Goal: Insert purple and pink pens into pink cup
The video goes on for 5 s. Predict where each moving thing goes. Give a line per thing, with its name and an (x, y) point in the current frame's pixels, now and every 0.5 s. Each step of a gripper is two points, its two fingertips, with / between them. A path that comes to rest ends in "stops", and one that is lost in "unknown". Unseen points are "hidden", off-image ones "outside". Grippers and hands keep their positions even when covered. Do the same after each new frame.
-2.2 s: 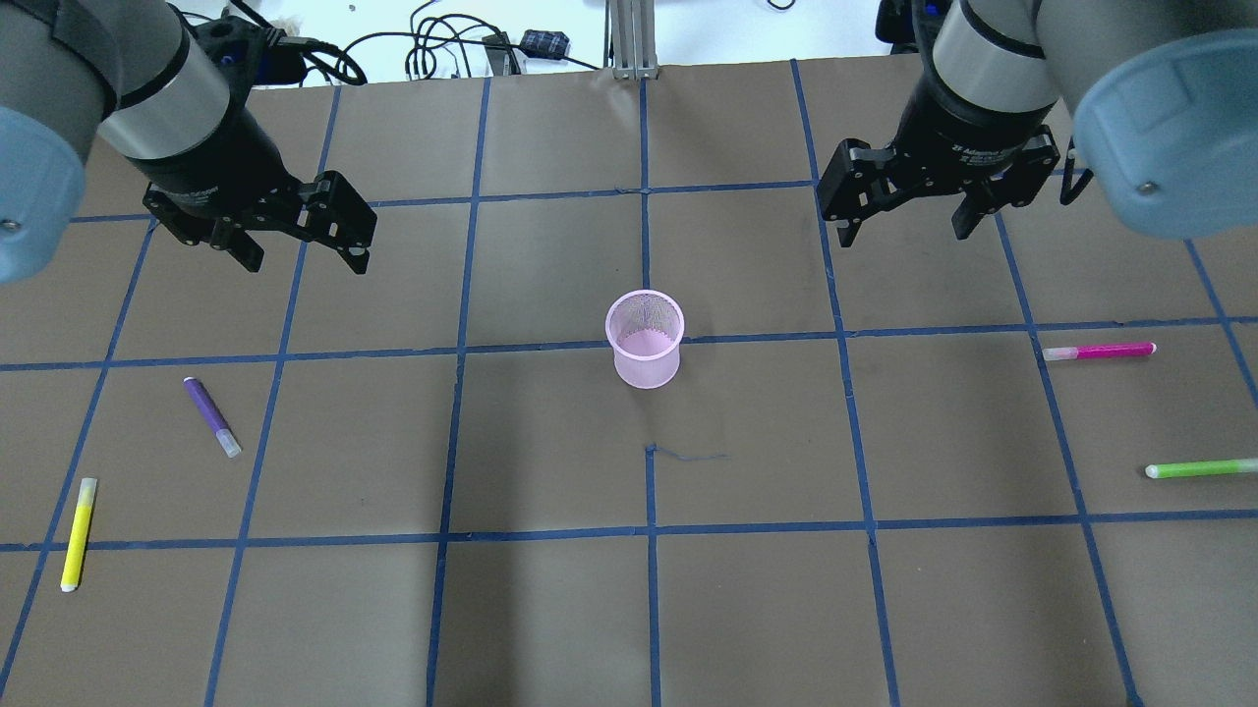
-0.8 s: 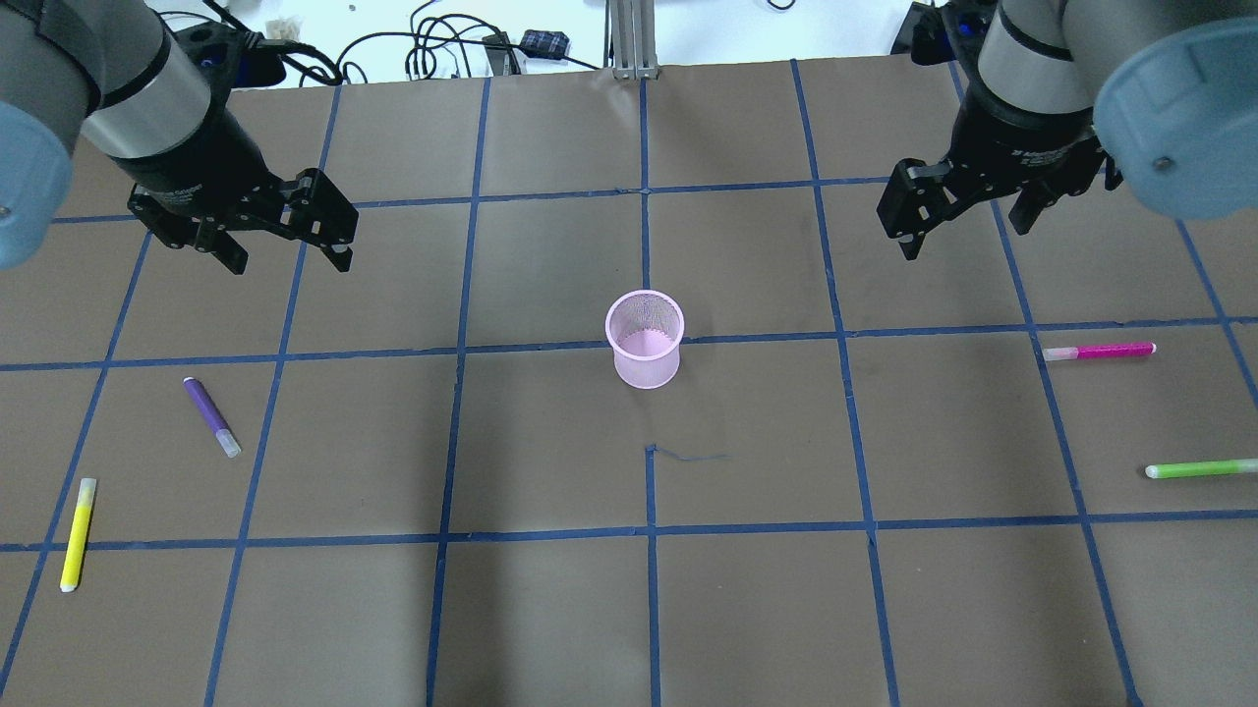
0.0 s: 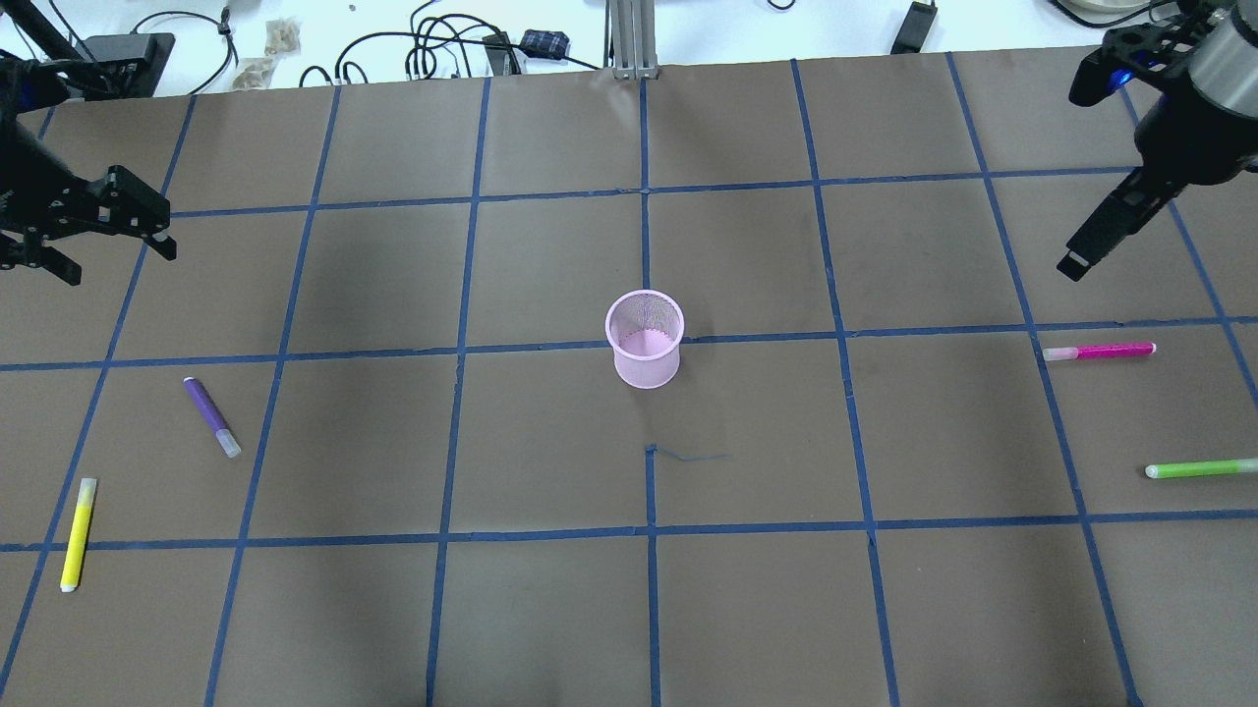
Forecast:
purple pen: (212, 416) (212, 416) (212, 416) (212, 416) (212, 416) (212, 416) (212, 416) (211, 416) (200, 414) (164, 374) (163, 320)
pink pen: (1099, 352) (1099, 352) (1099, 352) (1099, 352) (1099, 352) (1099, 352) (1099, 352) (1095, 343) (1090, 322) (1015, 263) (860, 229)
robot's left gripper: (83, 278)/(171, 255) (61, 320)/(142, 292) (88, 352)/(165, 325) (126, 380)/(196, 349) (143, 388)/(211, 358) (157, 393)/(219, 364) (168, 398)/(222, 373) (183, 397)/(217, 382) (188, 386)/(201, 380) (144, 338)/(158, 332) (138, 283)/(153, 277)
robot's right gripper: (1069, 273)/(1122, 227) (1125, 288)/(1139, 228) (1162, 325)/(1149, 265) (1165, 363)/(1138, 301) (1141, 372)/(1117, 307) (1124, 371)/(1105, 307) (1117, 372)/(1100, 316) (1104, 357)/(1097, 333) (1107, 329)/(1104, 316) (1036, 263)/(1032, 249) (879, 224)/(876, 210)

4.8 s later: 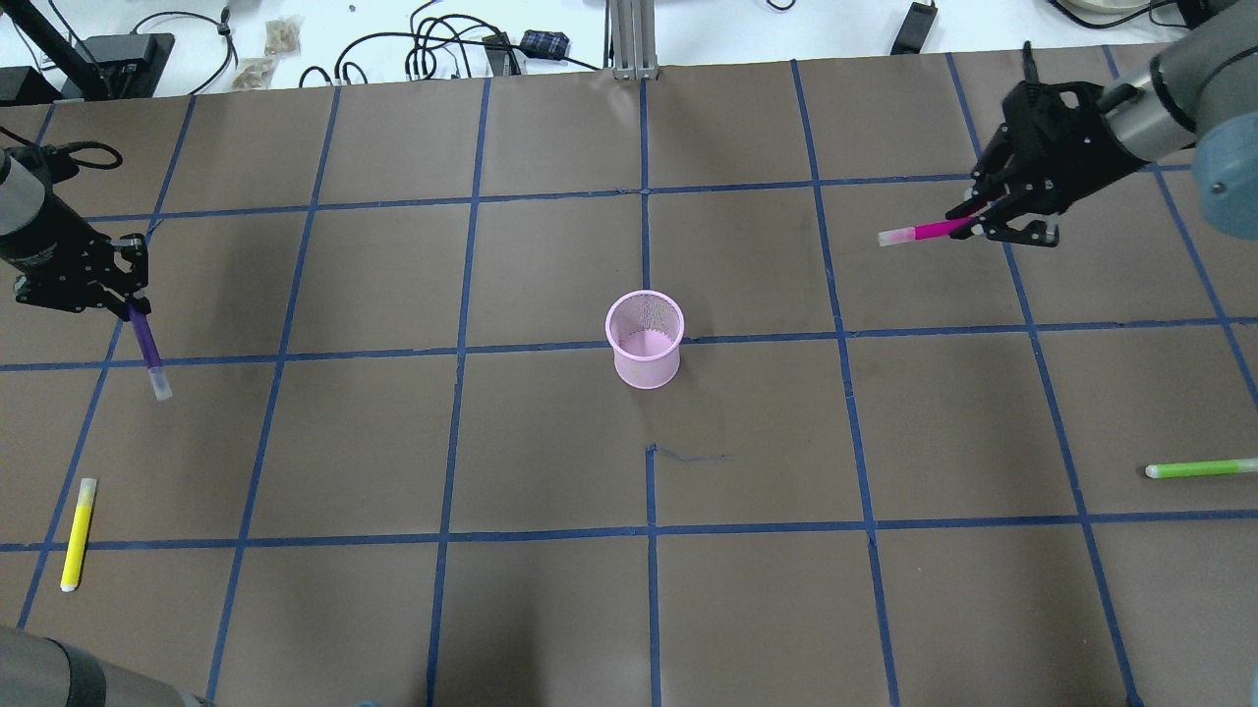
purple pen: (147, 350) (183, 281) (210, 265) (218, 263) (223, 262) (230, 260) (286, 238) (403, 211) (477, 227) (547, 246) (606, 272)
pink pen: (932, 230) (765, 228) (685, 270) hidden hidden hidden (655, 336) stops
robot's left gripper: (133, 313)/(147, 307) (160, 247)/(176, 241) (192, 224)/(208, 217) (193, 230)/(209, 223) (198, 232)/(214, 225) (205, 222)/(220, 216) (259, 196)/(275, 190) (385, 164)/(400, 158) (479, 183)/(494, 176) (546, 210)/(561, 204) (589, 226)/(603, 219)
robot's right gripper: (948, 233)/(944, 219) (790, 229)/(788, 214) (703, 272)/(701, 257) (692, 300)/(689, 285) (676, 311)/(673, 297) (682, 320)/(669, 265) (718, 257)/(707, 175) (803, 214)/(804, 124) (867, 210)/(891, 117) (849, 206)/(913, 130) (835, 187)/(929, 145)

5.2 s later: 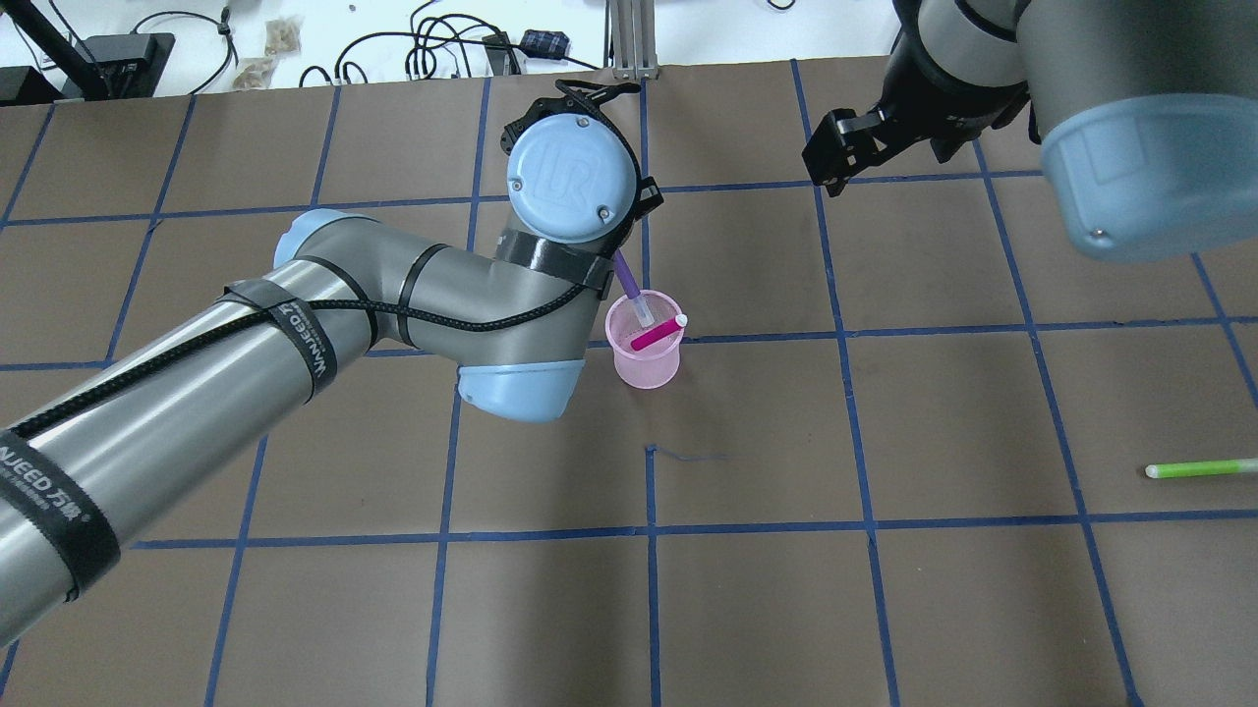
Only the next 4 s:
purple pen: (629, 283) (633, 299) hidden hidden hidden (635, 322) stops
robot's left gripper: (594, 233)/(608, 226) (602, 248)/(616, 241) (608, 266)/(622, 260) (591, 276)/(644, 253) (575, 271)/(647, 241) (524, 228)/(601, 215) (404, 226)/(486, 222) (293, 247)/(382, 245) (269, 265)/(364, 264)
robot's right gripper: (833, 185)/(933, 156) (824, 225)/(932, 223) (822, 232)/(930, 231) (810, 232)/(916, 232) (809, 232)/(916, 233) (809, 230)/(915, 231) (805, 234)/(910, 234) (823, 231)/(930, 229) (824, 227)/(932, 225)

